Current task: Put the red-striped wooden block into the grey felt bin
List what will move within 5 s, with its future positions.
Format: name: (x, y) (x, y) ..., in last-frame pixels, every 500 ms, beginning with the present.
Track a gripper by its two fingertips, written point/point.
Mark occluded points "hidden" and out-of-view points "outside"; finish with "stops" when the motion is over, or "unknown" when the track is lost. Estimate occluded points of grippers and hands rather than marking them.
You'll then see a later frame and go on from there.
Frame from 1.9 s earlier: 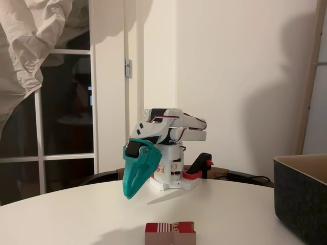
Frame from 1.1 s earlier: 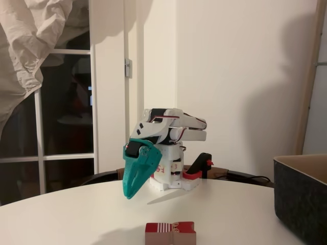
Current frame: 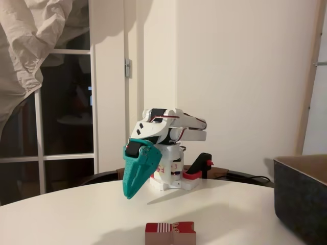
gripper: (108, 173)/(108, 173) (108, 173)/(108, 173) (108, 173)/(108, 173) (118, 121)/(118, 121) (156, 108)/(146, 103) (164, 164)/(141, 154) (176, 189)/(151, 186) (183, 208)/(158, 207) (184, 224)/(156, 224) (184, 241)/(156, 241) outside

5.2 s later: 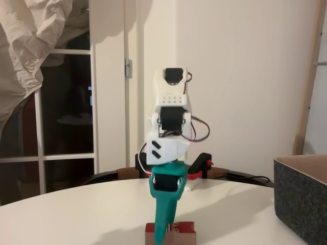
red-striped wooden block: (171, 235) (171, 235) (171, 235) (170, 233) (172, 231) (175, 229) (172, 229) (163, 222) (159, 189) (177, 146) (229, 87)
gripper: outside outside outside outside outside outside outside outside (145, 204)/(136, 201) (176, 126)/(168, 119) (227, 32)/(219, 23)

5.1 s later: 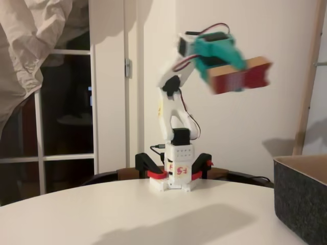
red-striped wooden block: (240, 76) (285, 109) (318, 154) hidden hidden hidden hidden hidden hidden hidden hidden
gripper: (249, 25)/(242, 15) outside outside outside (313, 73)/(319, 55) (158, 71)/(156, 69) (111, 150)/(110, 150) (109, 160)/(109, 160) (111, 177)/(111, 176) stops

